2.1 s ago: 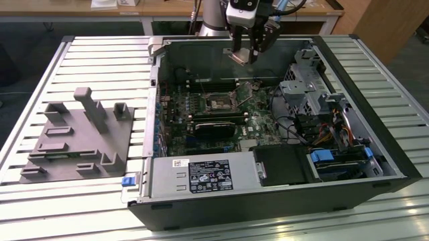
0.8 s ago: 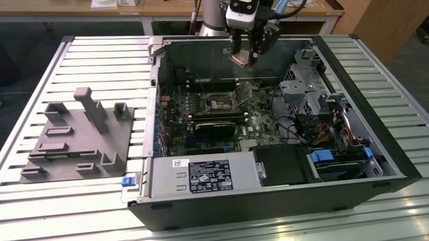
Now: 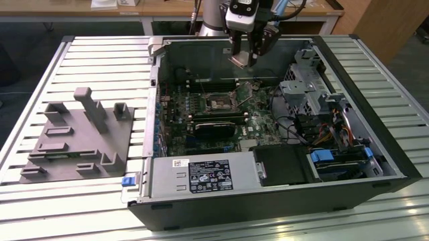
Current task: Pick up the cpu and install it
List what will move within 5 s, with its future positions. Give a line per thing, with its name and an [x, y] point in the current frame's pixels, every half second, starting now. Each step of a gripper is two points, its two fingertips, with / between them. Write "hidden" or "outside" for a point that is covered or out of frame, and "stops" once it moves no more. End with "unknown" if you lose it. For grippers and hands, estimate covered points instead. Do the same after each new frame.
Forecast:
silver square CPU: [241, 60] [241, 61] [241, 62] [241, 63] [240, 65] [239, 68] [236, 71] [233, 74] [232, 77] [230, 79] [229, 82]
gripper: [251, 77]/[237, 67] [251, 78]/[237, 68] [251, 78]/[237, 69] [251, 79]/[236, 69] [250, 81]/[236, 72] [249, 84]/[235, 74] [248, 87]/[235, 77] [243, 90]/[231, 80] [239, 93]/[228, 82] [239, 95]/[228, 85] [238, 98]/[228, 87]

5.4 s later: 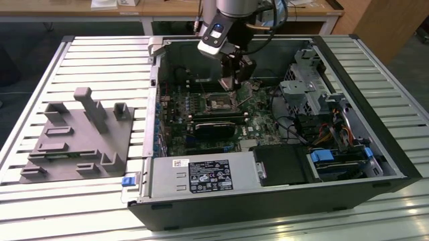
silver square CPU: [228, 84] [227, 85] [226, 87] [225, 88] [223, 89] [221, 90] [221, 92] [220, 93] stops
gripper: [237, 100]/[228, 89] [236, 102]/[228, 90] [235, 103]/[228, 91] [233, 104]/[227, 92] [230, 105]/[224, 93] [228, 106]/[222, 95] [227, 109]/[223, 97] [225, 110]/[222, 98] stops

